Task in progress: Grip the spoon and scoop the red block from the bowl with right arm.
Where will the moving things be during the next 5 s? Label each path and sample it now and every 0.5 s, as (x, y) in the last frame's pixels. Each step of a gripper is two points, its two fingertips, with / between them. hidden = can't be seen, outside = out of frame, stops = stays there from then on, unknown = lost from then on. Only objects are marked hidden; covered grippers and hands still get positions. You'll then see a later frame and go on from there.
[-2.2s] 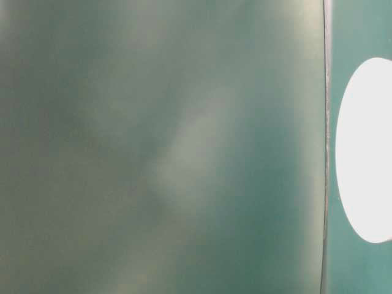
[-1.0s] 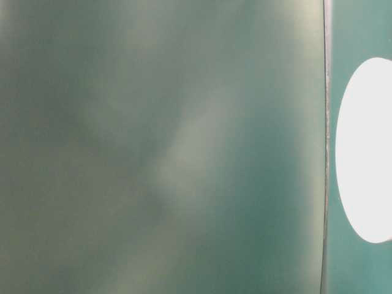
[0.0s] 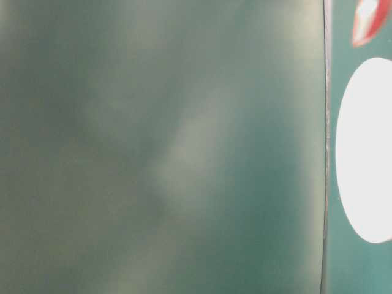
red plastic spoon: (374, 5) (220, 34) (215, 84) (249, 118) (295, 104) (343, 90) (366, 82) (366, 94) (365, 91) (364, 102) (362, 124)
black robot gripper: outside outside (189, 50)/(184, 54) (217, 84)/(213, 89) (259, 84)/(256, 88) (302, 74)/(299, 78) (329, 68)/(327, 72) (333, 79)/(329, 82) (330, 77)/(327, 80) (330, 86)/(327, 89) (330, 107)/(327, 110)

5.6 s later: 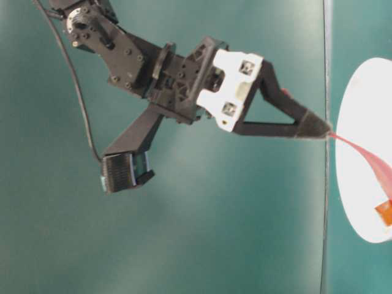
red plastic spoon: (359, 150) (347, 160) (336, 162) (327, 154) (319, 145) (313, 130) (308, 110) (268, 109) (232, 110) (218, 112) (211, 114)
red-orange block: (388, 213) (374, 217) (360, 217) (344, 209) (329, 200) (318, 183) (308, 160) (268, 158) (233, 159) (221, 160) (214, 162)
black robot gripper: (331, 132)/(328, 135) (318, 140)/(315, 143) (308, 141)/(305, 143) (303, 129)/(299, 131) (297, 117)/(293, 119) (294, 97)/(289, 100) (291, 73)/(286, 77) (251, 71)/(245, 74) (213, 74)/(208, 77) (199, 75)/(193, 78) (194, 78)/(188, 81)

